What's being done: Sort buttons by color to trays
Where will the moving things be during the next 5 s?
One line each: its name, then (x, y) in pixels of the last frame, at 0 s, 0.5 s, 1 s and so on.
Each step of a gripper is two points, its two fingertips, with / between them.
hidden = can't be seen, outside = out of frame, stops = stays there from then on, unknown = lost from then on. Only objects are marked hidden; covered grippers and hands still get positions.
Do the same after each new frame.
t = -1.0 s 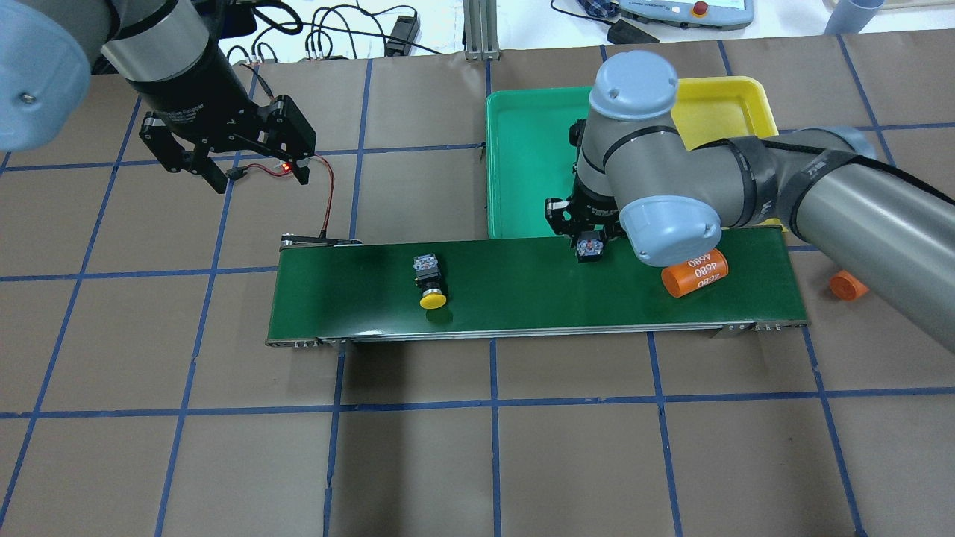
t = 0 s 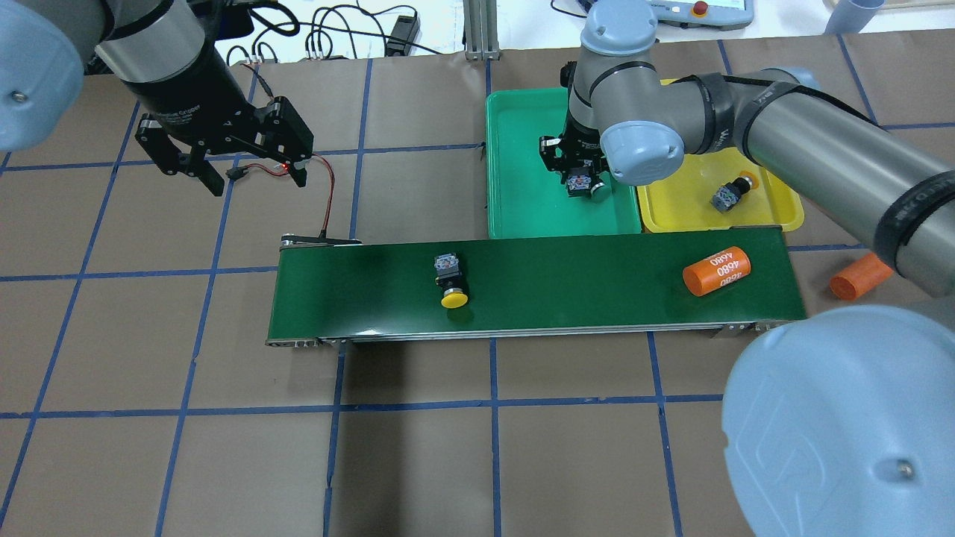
green push button: (577, 176) (564, 197) (564, 197) (564, 197) (564, 197) (564, 197) (564, 197) hidden hidden hidden hidden
yellow push button: (451, 280) (466, 279) (478, 279) (490, 279) (503, 279) (515, 277) (526, 277) (542, 277) (557, 274) (571, 270) (607, 233)
orange cylinder with white print: (716, 270) (733, 270) (745, 270) (757, 270) (770, 270) (784, 270) (796, 267) hidden hidden hidden hidden
robot's right gripper: (565, 177)/(592, 178) (563, 170)/(619, 172) (606, 228)/(671, 233) (619, 249)/(685, 256) (624, 242)/(691, 248) (627, 237)/(694, 242) (586, 231)/(648, 237) (531, 246)/(588, 251) (526, 267)/(580, 268) (555, 269)/(580, 267) (608, 199)/(634, 197)

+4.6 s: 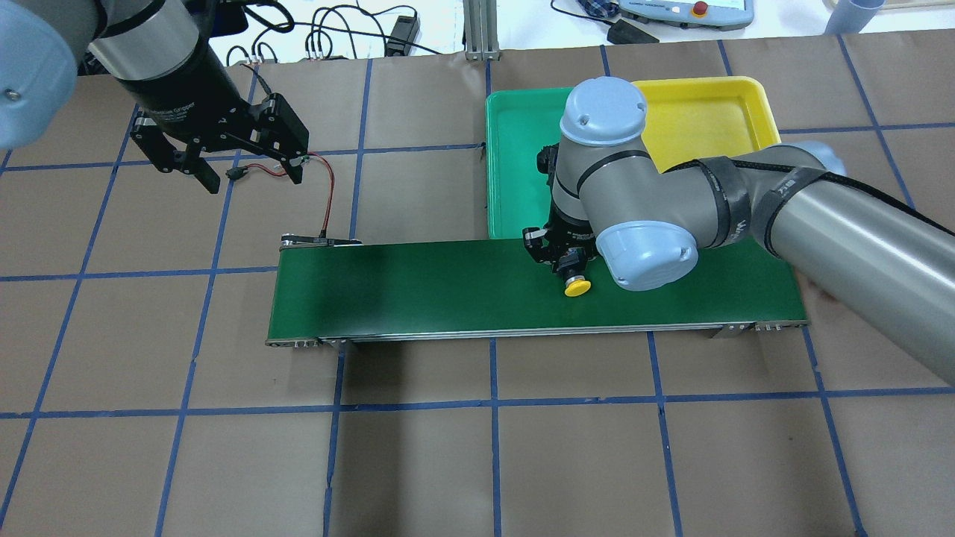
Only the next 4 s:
yellow push button: (573, 270) (612, 229) (651, 187) (669, 166) stops
robot's left gripper: (221, 187)/(296, 178) (218, 179)/(293, 170) (215, 178)/(291, 169) (214, 179)/(291, 170) (207, 177)/(286, 167) (200, 179)/(280, 169) (202, 180)/(282, 170) (185, 184)/(269, 174) (171, 177)/(256, 165)
robot's right gripper: (557, 265)/(581, 263) (620, 188)/(645, 186) (670, 149)/(695, 146) (664, 145)/(718, 140) (681, 160)/(745, 157) (707, 197)/(788, 200) (704, 219)/(787, 226) (676, 249)/(760, 253) (679, 240)/(763, 243)

